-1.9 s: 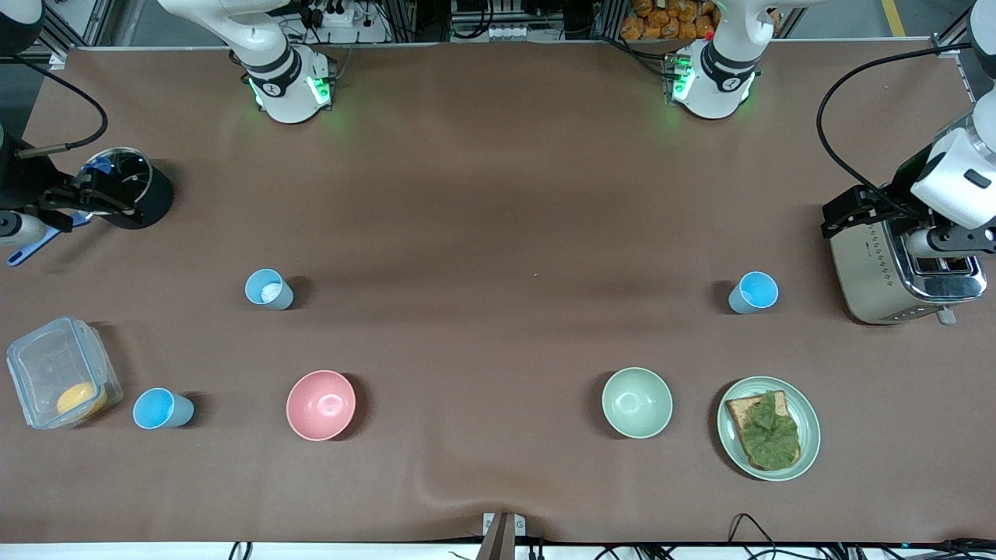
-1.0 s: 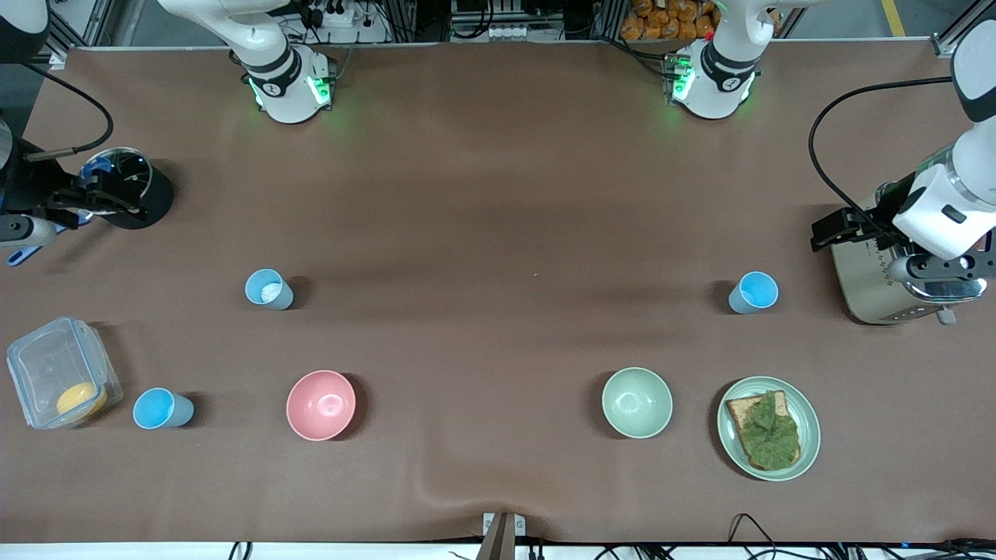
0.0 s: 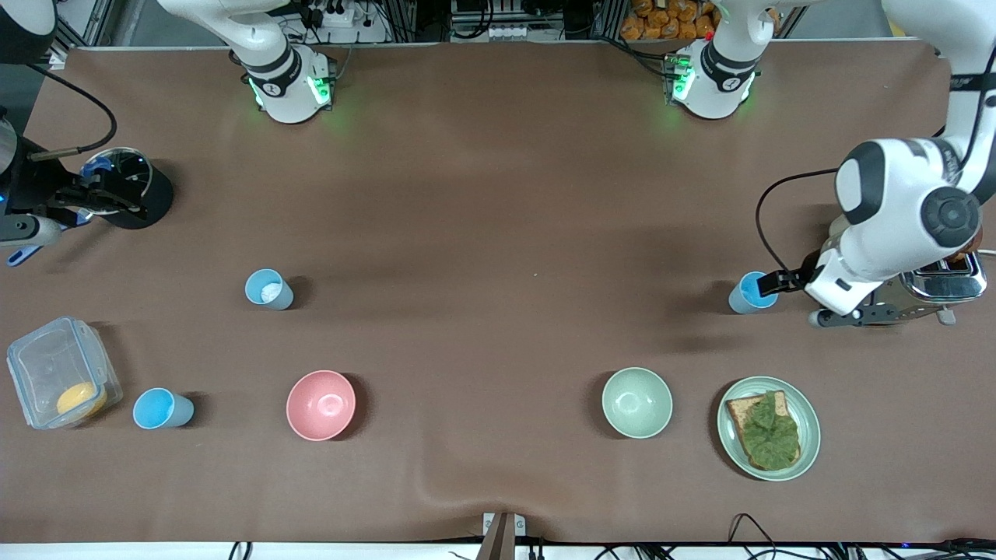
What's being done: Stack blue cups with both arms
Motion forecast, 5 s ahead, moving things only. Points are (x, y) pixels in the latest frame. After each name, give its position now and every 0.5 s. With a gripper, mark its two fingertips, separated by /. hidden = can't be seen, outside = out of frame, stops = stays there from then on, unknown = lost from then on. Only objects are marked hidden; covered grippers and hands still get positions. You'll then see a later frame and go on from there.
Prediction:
pale blue cup: (269, 289) (269, 289) (269, 289) (269, 289) (269, 289) (269, 289) (269, 289) (269, 289) (274, 291) (283, 293) (351, 282)
robot's left gripper: (763, 294)/(808, 289) (750, 297)/(793, 293) (749, 298)/(792, 294) (757, 296)/(799, 290) (753, 294)/(791, 289) (759, 296)/(776, 294) (769, 299)/(770, 298) (771, 301)/(773, 301) stops
robot's right gripper: (78, 220)/(142, 214) (93, 227)/(155, 220) (114, 248)/(171, 243) (166, 275)/(216, 270) (202, 294)/(247, 290) (213, 299)/(256, 295) (218, 294)/(260, 291) (241, 292)/(261, 291) (256, 292)/(257, 292) (261, 298)/(262, 298) (332, 286)/(333, 286)

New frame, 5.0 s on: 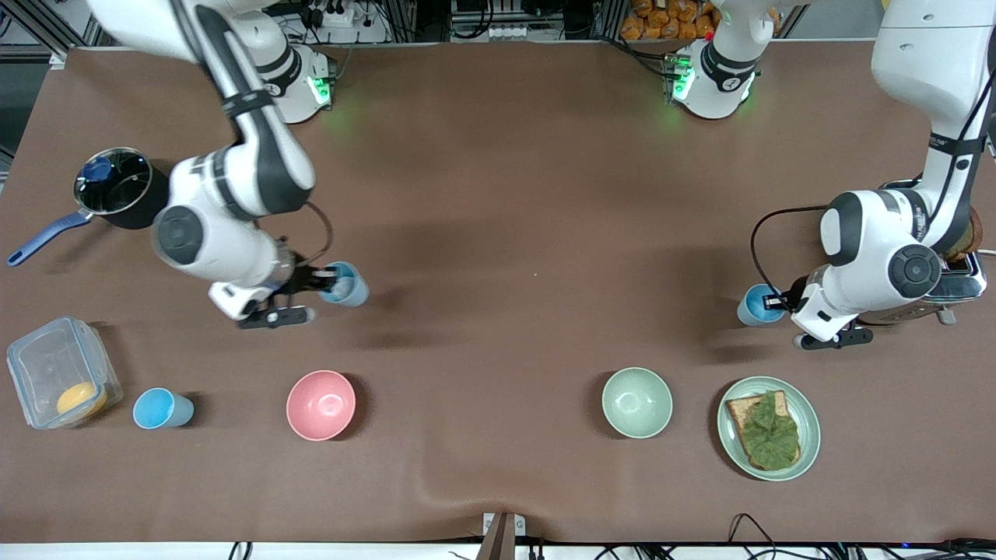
pale blue cup: (342, 285) (452, 253) (494, 255) stops
bright blue cup: (761, 305) (764, 309) (773, 309) (788, 295) (813, 264) (793, 234) (699, 231) (576, 241) (504, 232) (495, 244) (493, 247)
robot's left gripper: (773, 306)/(775, 306) (776, 311)/(778, 311) (787, 311)/(789, 311) (799, 300)/(801, 300) (833, 266)/(836, 266) (814, 240)/(817, 240) (724, 238)/(727, 238) (590, 247)/(592, 248) (522, 236)/(524, 236) (505, 248)/(507, 248) (505, 251)/(507, 251)
robot's right gripper: (325, 288)/(326, 288) (433, 254)/(435, 254) (477, 256)/(478, 256) (480, 254)/(481, 254) (462, 256)/(493, 261) (410, 250)/(457, 257) (283, 254)/(336, 254) (125, 221)/(181, 216) (77, 207)/(138, 201) (53, 205)/(119, 201) (56, 202)/(122, 193)

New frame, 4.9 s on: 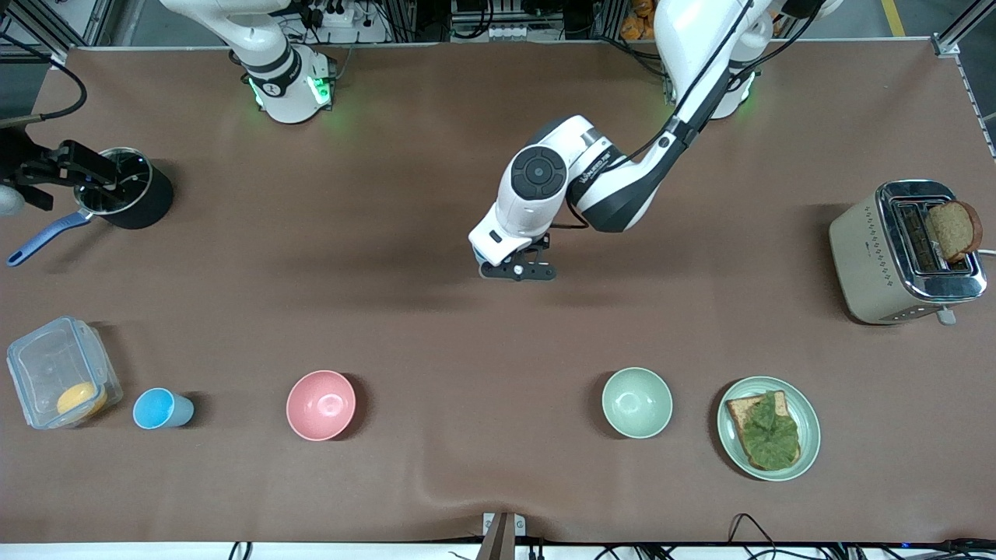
robot's left gripper: (507, 252)/(509, 253) (501, 246)/(503, 247) (501, 246)/(503, 246) (502, 245)/(504, 245) (497, 244)/(509, 245) (479, 243)/(520, 241) (549, 250)/(600, 235) (649, 263)/(706, 245) (706, 268)/(764, 252) (756, 272)/(819, 263) (839, 239)/(908, 235)

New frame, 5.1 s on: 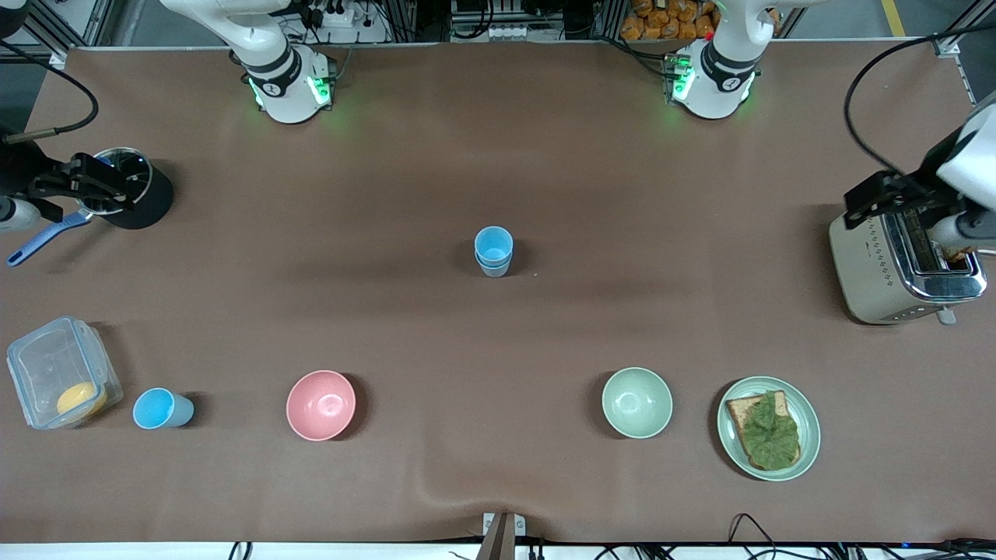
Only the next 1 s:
robot's left gripper: (848, 226)/(918, 225) (885, 200)/(955, 202) (883, 192)/(952, 195)

